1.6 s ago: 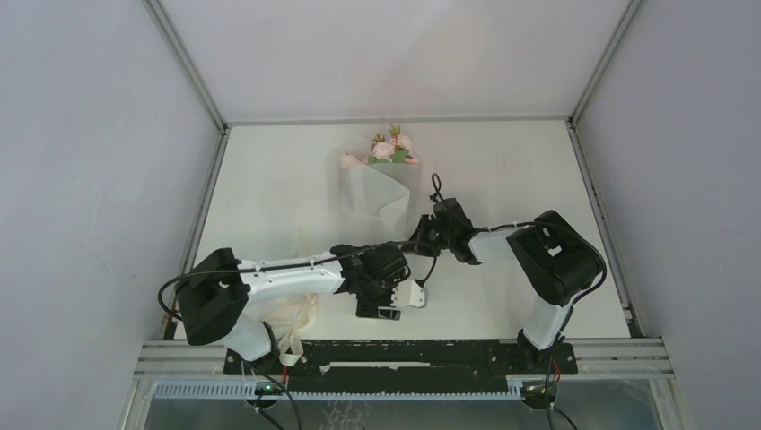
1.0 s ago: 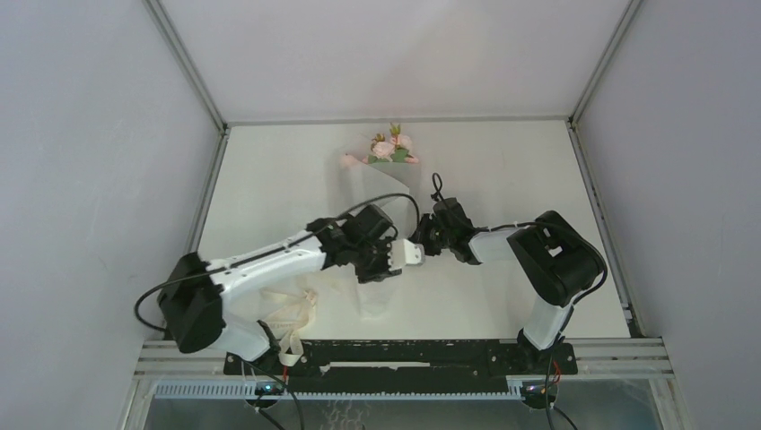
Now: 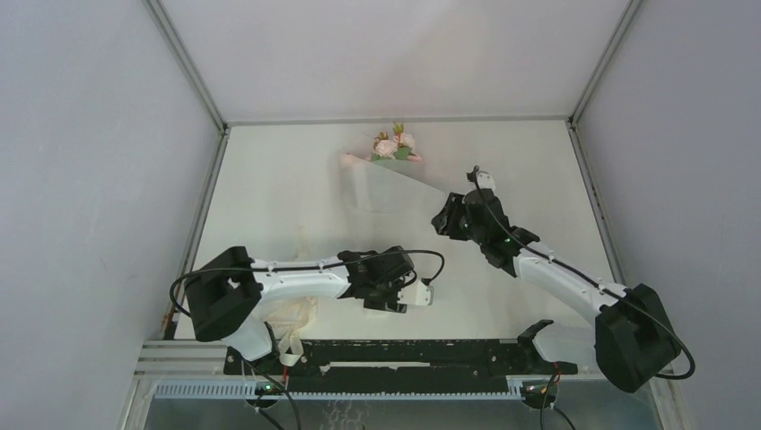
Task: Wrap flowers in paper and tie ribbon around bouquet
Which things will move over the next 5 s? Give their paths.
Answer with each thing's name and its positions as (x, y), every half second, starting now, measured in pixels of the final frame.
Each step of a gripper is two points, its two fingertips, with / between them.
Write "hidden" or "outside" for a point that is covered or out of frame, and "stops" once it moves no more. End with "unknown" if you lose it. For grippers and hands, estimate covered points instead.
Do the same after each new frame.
cream ribbon: (291, 315) (291, 315) (291, 315) (291, 310) (290, 306) (290, 306) (285, 277) (277, 225) (275, 215) (300, 242) (311, 251)
robot's left gripper: (385, 277)/(382, 301) (385, 277)/(382, 301) (384, 277)/(381, 301) (373, 272)/(371, 304) (314, 242)/(329, 264) (292, 251)/(314, 257) (310, 252)/(310, 252) (236, 78)/(236, 78) (168, 64)/(168, 64) (392, 307)/(392, 307) (421, 325)/(421, 325)
robot's right gripper: (433, 221)/(446, 223) (413, 217)/(436, 221) (400, 207)/(416, 214) (401, 220)/(401, 220) (402, 220)/(402, 220) (403, 221)/(403, 221) (404, 222)/(404, 222) (407, 220)/(407, 220) (408, 220)/(408, 220) (402, 207)/(402, 207) (394, 189)/(394, 189)

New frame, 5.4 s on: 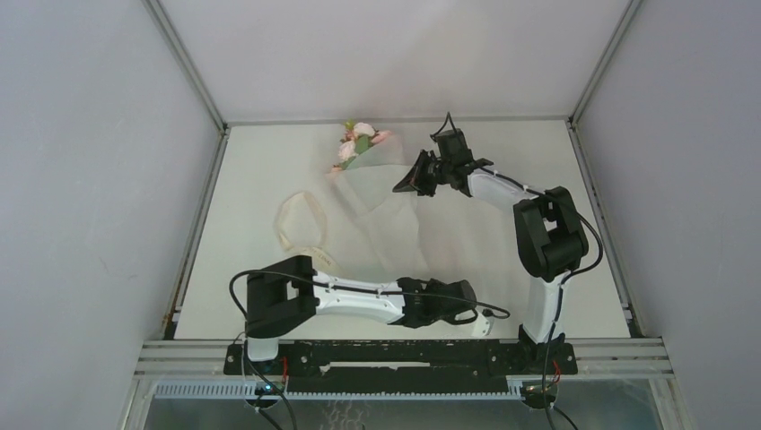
pink flower bouquet in white paper: (377, 210) (378, 213) (375, 215) (370, 219) (353, 224) (354, 230) (354, 235) stops
cream ribbon: (315, 253) (315, 253) (334, 262) (336, 271) (335, 273) (330, 272) (326, 271) (323, 271) (322, 271) stops
robot's left gripper: (443, 287)/(443, 287) (441, 266)/(432, 299) (379, 238)/(384, 275) (328, 212)/(354, 228) (345, 218)/(369, 237) (349, 240)/(370, 263) (355, 255)/(372, 280) (382, 257)/(394, 284) (356, 264)/(372, 286) stops
robot's right gripper: (395, 190)/(395, 190) (397, 193)/(397, 193) (397, 198)/(397, 198) (379, 213)/(379, 213) (362, 203)/(362, 203) (360, 226)/(360, 226) (366, 236)/(368, 240) (396, 239)/(411, 246) (430, 252)/(447, 254) (406, 322)/(427, 310) (393, 330)/(407, 315)

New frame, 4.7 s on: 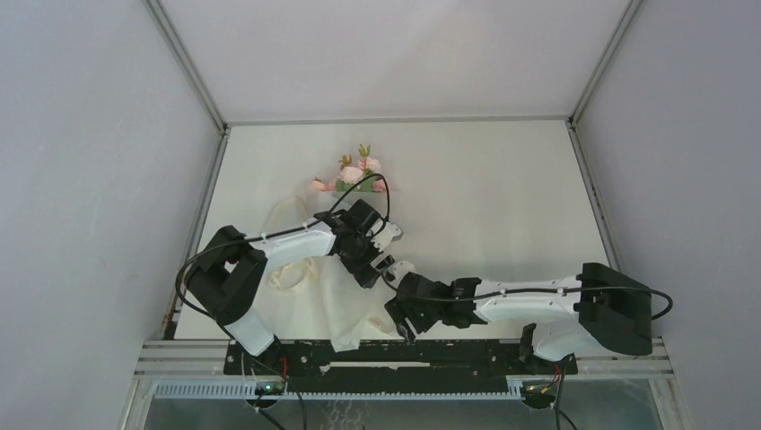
pink flower bouquet in white paper: (352, 240) (352, 240) (352, 240) (352, 241) (352, 243) (352, 244) (353, 244) (356, 244) (361, 244) (368, 245) (376, 246)
cream ribbon: (316, 271) (316, 271) (356, 273) (351, 272) (345, 271) (342, 271) (342, 271) (342, 271) (342, 271) (342, 269) (337, 254)
robot's left gripper: (355, 264)/(371, 285) (355, 264)/(371, 285) (354, 265)/(370, 286) (357, 269)/(372, 291) (357, 269)/(372, 292) (357, 270)/(372, 292) (357, 269)/(372, 293) (311, 226)/(331, 248) (288, 259)/(304, 274) (300, 273)/(304, 277) (293, 204)/(293, 204)
robot's right gripper: (400, 332)/(418, 315) (404, 312)/(404, 312) (481, 236)/(481, 236) (506, 176)/(507, 177) (407, 213)/(428, 216) (377, 226)/(394, 235) (374, 232)/(374, 232) (382, 232)/(382, 232) (387, 231)/(387, 231) (392, 233)/(392, 233) (401, 234)/(401, 234)

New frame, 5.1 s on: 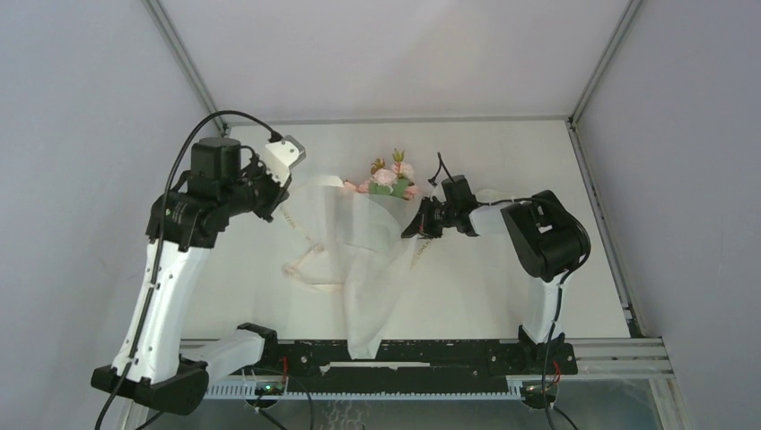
cream ribbon: (333, 244) (341, 245) (355, 256) (364, 261) (366, 261) (372, 262) (406, 250) (409, 259) (399, 267) (395, 261) (392, 253)
robot's left gripper: (290, 195)/(290, 195) (289, 166)/(289, 166) (395, 241)/(395, 241) (400, 265)/(400, 265) (401, 266)/(401, 266) (402, 266)/(402, 266) (400, 254)/(400, 254) (402, 253)/(402, 253) (395, 236)/(395, 236) (347, 226)/(347, 226) (383, 238)/(383, 238)
robot's right gripper: (404, 234)/(404, 234) (411, 236)/(411, 236) (409, 235)/(409, 235) (431, 206)/(447, 212) (459, 205)/(479, 214) (481, 216)/(481, 216) (530, 192)/(530, 192) (426, 212)/(426, 212) (386, 252)/(386, 252) (381, 220)/(381, 220) (368, 224)/(368, 224)

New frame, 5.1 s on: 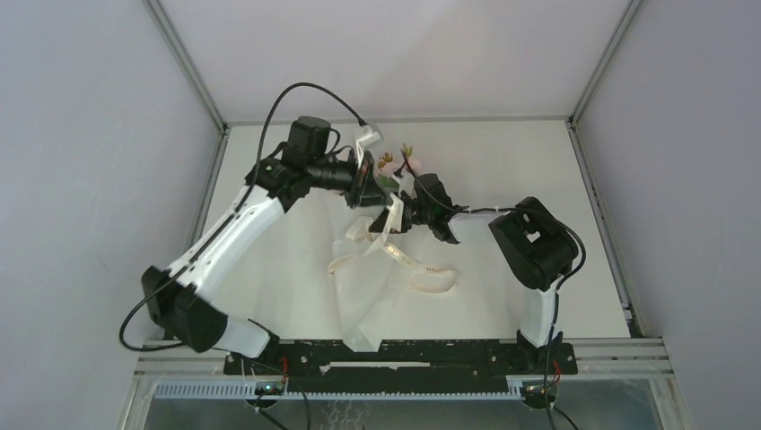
robot's left gripper: (392, 202)/(392, 202) (383, 190)/(383, 190) (349, 192)/(373, 202) (342, 216)/(357, 234) (353, 235)/(355, 237) (358, 235)/(358, 235) (361, 228)/(361, 228) (362, 220)/(362, 220) (367, 240)/(367, 240) (370, 240)/(370, 240) (369, 234)/(369, 234)
robot's right gripper: (371, 227)/(371, 227) (378, 235)/(378, 235) (377, 233)/(378, 233) (375, 231)/(379, 232) (375, 226)/(382, 227) (380, 212)/(380, 212) (384, 224)/(384, 224) (390, 220)/(393, 220) (394, 217)/(404, 217) (392, 220)/(399, 224) (404, 219)/(404, 219)

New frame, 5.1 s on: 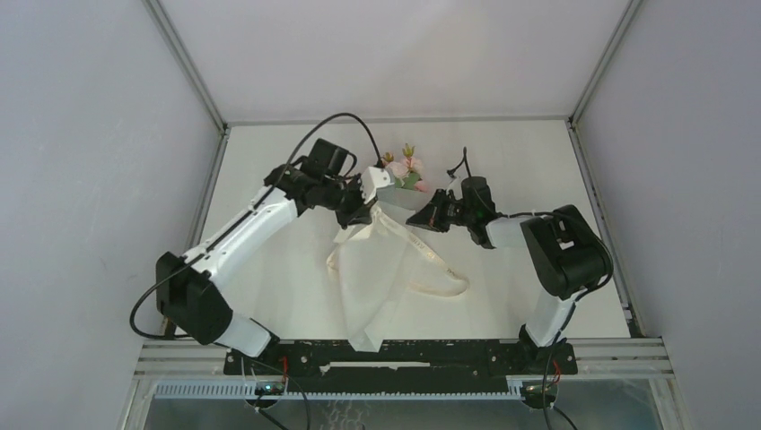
cream ribbon: (395, 249) (397, 254) (397, 254) (397, 256) (397, 258) (397, 258) (394, 259) (388, 261) (385, 259) (377, 249) (371, 244)
robot's left gripper: (372, 223)/(372, 223) (373, 231)/(373, 231) (325, 212)/(334, 234) (386, 230)/(387, 264) (395, 235)/(395, 265) (392, 254)/(392, 254) (385, 245)/(385, 245) (386, 224)/(386, 224) (364, 234)/(364, 234) (358, 207)/(358, 207) (353, 214)/(353, 214)
robot's right gripper: (408, 220)/(408, 220) (425, 229)/(425, 229) (429, 235)/(429, 235) (428, 235)/(428, 235) (428, 235)/(428, 235) (431, 235)/(431, 235) (433, 234)/(433, 234) (435, 236)/(435, 236) stops

